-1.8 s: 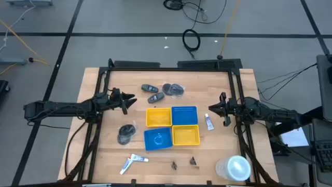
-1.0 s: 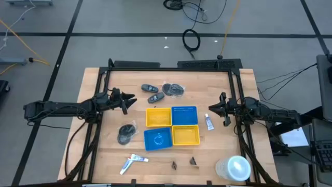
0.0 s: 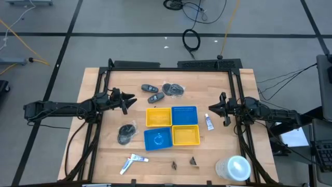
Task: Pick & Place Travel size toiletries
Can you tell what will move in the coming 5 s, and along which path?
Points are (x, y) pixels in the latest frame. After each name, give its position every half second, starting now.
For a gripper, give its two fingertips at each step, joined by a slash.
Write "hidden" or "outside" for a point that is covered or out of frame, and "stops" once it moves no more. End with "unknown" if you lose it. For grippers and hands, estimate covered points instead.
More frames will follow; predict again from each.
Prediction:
white and blue toothpaste tube: (209, 122) (209, 122) (209, 122) (209, 122) (209, 122) (210, 122) (212, 121) (213, 121) (212, 116) (200, 110) (179, 108)
robot's left gripper: (136, 96)/(137, 99) (136, 95)/(137, 99) (136, 94)/(137, 98) (135, 93)/(137, 96) (135, 93)/(137, 96) (135, 93)/(137, 97) (135, 94)/(137, 97) (135, 94)/(137, 97) (135, 94)/(137, 97) (137, 97)/(137, 100) (144, 103)/(144, 108)
robot's right gripper: (208, 109)/(208, 108) (209, 109)/(209, 108) (207, 111)/(207, 111) (206, 115)/(209, 112) (205, 115)/(209, 111) (204, 117)/(208, 113) (205, 116)/(207, 114) (206, 116)/(206, 115) (204, 108)/(204, 107) (190, 103)/(190, 102) (174, 102)/(174, 101)

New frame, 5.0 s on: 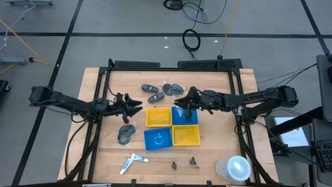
white and blue toothpaste tube: (179, 108) (176, 105) (174, 103) (181, 109) (188, 115) (188, 115) hidden hidden hidden hidden hidden
robot's left gripper: (144, 103)/(144, 108) (165, 108)/(166, 114) (176, 106)/(178, 112) (172, 104)/(175, 109) (171, 107)/(175, 113) (161, 107)/(163, 113) (146, 135)/(145, 142) (143, 152)/(142, 159) (142, 156)/(141, 163) (141, 156)/(141, 162) (139, 157)/(139, 159)
robot's right gripper: (174, 102)/(174, 101) (171, 99)/(171, 98) (172, 96)/(173, 95) (172, 96)/(172, 96) (174, 100)/(174, 100) (178, 111)/(178, 111) (178, 117)/(178, 117) stops

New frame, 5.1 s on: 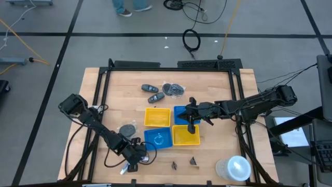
white and blue toothpaste tube: (139, 158) (141, 149) (144, 140) (152, 129) (159, 119) (165, 113) (166, 112) (167, 112) (176, 110) (183, 112) (187, 117)
robot's left gripper: (139, 158)/(139, 159) (140, 158)/(140, 159) (149, 136)/(149, 136) (159, 115)/(159, 116) (167, 113)/(167, 114) (169, 113)/(169, 113) (172, 113)/(172, 113) (172, 113)/(172, 114) (166, 111)/(167, 116) (153, 120)/(154, 124) (146, 130)/(147, 135)
robot's right gripper: (177, 116)/(177, 116) (177, 116)/(177, 116) (175, 115)/(175, 115) (172, 115)/(172, 110) (172, 115)/(172, 107) (171, 114)/(171, 107) (169, 114)/(169, 108) (169, 112)/(169, 110) (172, 109)/(172, 107) (180, 111)/(180, 109) (184, 113)/(185, 111)

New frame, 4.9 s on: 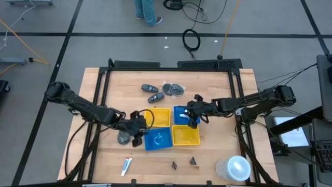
white and blue toothpaste tube: (126, 166) (126, 166) (126, 166) (126, 166) (126, 166) hidden hidden hidden hidden (142, 126) (151, 115)
robot's left gripper: (148, 129)/(148, 134) (143, 134)/(143, 138) (135, 145)/(136, 149) (126, 160)/(129, 164) (122, 173)/(125, 176) (121, 174)/(125, 178) (120, 171)/(124, 174) (122, 171)/(123, 172) (126, 160)/(127, 161) (139, 135)/(139, 137) (153, 113)/(154, 114)
robot's right gripper: (184, 112)/(184, 111) (184, 115)/(185, 109) (183, 114)/(185, 109) (183, 114)/(185, 109) (183, 114)/(185, 109) (183, 114)/(185, 109) (182, 114)/(183, 109) (182, 114)/(183, 108) (182, 114)/(183, 108) (178, 112)/(180, 107) (171, 107)/(173, 102)

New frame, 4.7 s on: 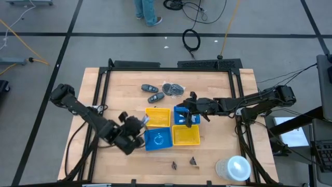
white and blue toothpaste tube: (144, 122) (155, 111) (167, 101) (171, 100) (173, 100) (177, 100) (184, 108) (186, 110) (185, 111) stops
robot's left gripper: (143, 124)/(144, 125) (159, 106)/(160, 107) (166, 102)/(167, 104) (170, 103)/(171, 105) (170, 103)/(171, 106) (163, 101)/(167, 107) (154, 101)/(158, 107) (154, 101)/(158, 107) (154, 101)/(158, 107) (154, 98)/(158, 104) (150, 86)/(152, 92)
robot's right gripper: (175, 111)/(176, 105) (171, 106)/(172, 100) (171, 102)/(173, 96) (172, 100)/(173, 98) (172, 99)/(172, 99) (176, 100)/(176, 100) (183, 104)/(183, 104) (186, 105)/(186, 105) (186, 107)/(187, 104) (185, 108)/(187, 103) (182, 110)/(183, 105)

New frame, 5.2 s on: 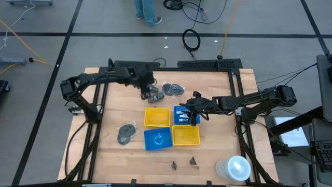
small dark grey bottle: (149, 88) (149, 88) (149, 88) (150, 88) (150, 89) (150, 89) (150, 89) (149, 80) (155, 87) (160, 95) (164, 99)
robot's left gripper: (148, 84)/(150, 90) (143, 77)/(146, 84) (146, 79)/(147, 88) (146, 86)/(146, 94) (147, 87)/(146, 95) (147, 87)/(147, 95) (147, 87)/(146, 93) (146, 79)/(146, 85) (151, 86)/(151, 92) (157, 91)/(157, 98) (161, 94)/(161, 101)
robot's right gripper: (182, 111)/(183, 106) (182, 111)/(183, 106) (180, 111)/(182, 106) (180, 111)/(182, 106) (180, 111)/(182, 106) (181, 111)/(182, 106) (181, 111)/(182, 106) (180, 111)/(182, 106) (175, 108)/(176, 103) (173, 105)/(174, 100) (171, 106)/(172, 100)

